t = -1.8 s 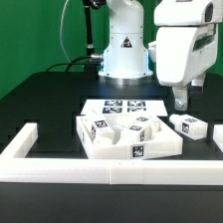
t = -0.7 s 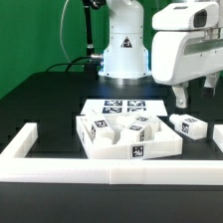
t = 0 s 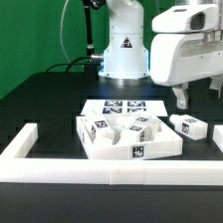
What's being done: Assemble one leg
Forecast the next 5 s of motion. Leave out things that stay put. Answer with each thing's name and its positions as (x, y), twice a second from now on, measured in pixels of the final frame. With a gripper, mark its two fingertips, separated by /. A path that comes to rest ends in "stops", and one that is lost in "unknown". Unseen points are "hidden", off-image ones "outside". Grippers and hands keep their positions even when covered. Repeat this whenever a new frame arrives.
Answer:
white table leg: (190, 126) (190, 126) (190, 126) (190, 126) (190, 126) (190, 126) (190, 114) (191, 102) (189, 96) (187, 91) (190, 93)
gripper: (186, 107)/(211, 100) (184, 110)/(212, 104) (181, 108)/(210, 104) (180, 109)/(208, 104) (180, 119)/(208, 113) (181, 128)/(208, 121) (187, 126)/(202, 122) (187, 105)/(199, 101) (189, 101)/(201, 97) (182, 91)/(195, 87) (180, 91)/(194, 88)

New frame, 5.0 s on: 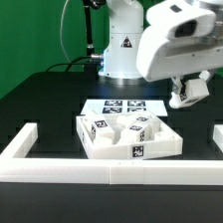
white table leg: (190, 93) (181, 96) (173, 100) (165, 106) (167, 109) (171, 113) (170, 116) (163, 117) (163, 117) (164, 117) (166, 117)
gripper: (180, 91)/(194, 88) (170, 94)/(185, 91) (154, 93)/(171, 92) (155, 100)/(170, 99) (155, 103)/(170, 102) (160, 108)/(175, 107) (159, 112)/(174, 111) (150, 111)/(182, 110) (152, 107)/(187, 103) (149, 114)/(184, 109) (152, 113)/(175, 109)

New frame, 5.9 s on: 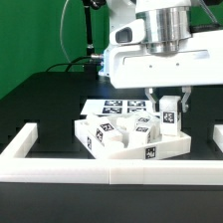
white table leg: (170, 117) (182, 118) (193, 118) (193, 118) (194, 118) (195, 118) (199, 118) (205, 119) (209, 119) stops
white square tabletop: (131, 137) (141, 138) (150, 138) (150, 138) (150, 138) (152, 138) (157, 138) (169, 136) (175, 136) stops
white table leg: (105, 131) (114, 132) (124, 133) (124, 133) (124, 133) (126, 133) (132, 134) (141, 128) (144, 125) stops
white table leg: (141, 136) (151, 136) (161, 137) (161, 137) (161, 137) (164, 137) (169, 137) (175, 135) (178, 134) stops
white table leg: (140, 125) (148, 126) (157, 126) (157, 126) (157, 126) (158, 127) (162, 127) (177, 125) (185, 125) stops
gripper: (162, 112)/(179, 112) (180, 111)/(193, 113) (180, 111)/(205, 112) (176, 112)/(215, 111) (180, 112)/(214, 107) (189, 111)/(204, 109) (191, 111)/(208, 110) (198, 110)/(213, 111) (195, 109)/(220, 110) (189, 111)/outside (193, 111)/outside

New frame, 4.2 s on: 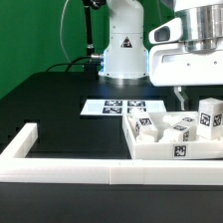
white table leg: (210, 120) (210, 120) (210, 120) (210, 120) (211, 122) (212, 123) (213, 123) (213, 123) stops
white square tabletop: (175, 136) (175, 136) (175, 136) (176, 137) (178, 138) stops
white table leg: (144, 125) (144, 125) (144, 125) (146, 126) (149, 126) stops
white table leg: (178, 134) (178, 134) (178, 134) (179, 135) (181, 136) stops
white table leg: (185, 125) (185, 125) (185, 125) (187, 125) (191, 127) (192, 127) (192, 127) (191, 127) stops
gripper: (191, 110)/outside (191, 112)/outside (196, 111)/outside (202, 110)/(217, 108) (202, 111)/(220, 111) (200, 110)/outside (198, 110)/outside (202, 116)/outside (209, 115)/(220, 112) (208, 115)/(221, 113) (207, 114)/outside

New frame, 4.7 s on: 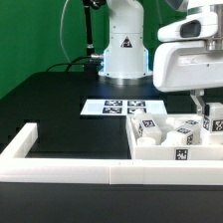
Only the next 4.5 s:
white table leg: (215, 124) (214, 124) (214, 124) (214, 124) (214, 124) (214, 124) (214, 124) (213, 124) (210, 124) (204, 124)
white square tabletop: (178, 139) (178, 139) (179, 139) (179, 139) (179, 139) (179, 139) (178, 139) (178, 139) (175, 138) (171, 137)
white table leg: (182, 137) (182, 137) (183, 137) (183, 137) (183, 137) (183, 137) (182, 137) (181, 137) (179, 136) (175, 136)
gripper: (208, 115)/outside (207, 114)/outside (201, 114)/outside (193, 115)/outside (200, 117)/outside (203, 118)/outside (207, 116)/(219, 114) (206, 115)/outside (197, 114)/(215, 116) (189, 107)/outside

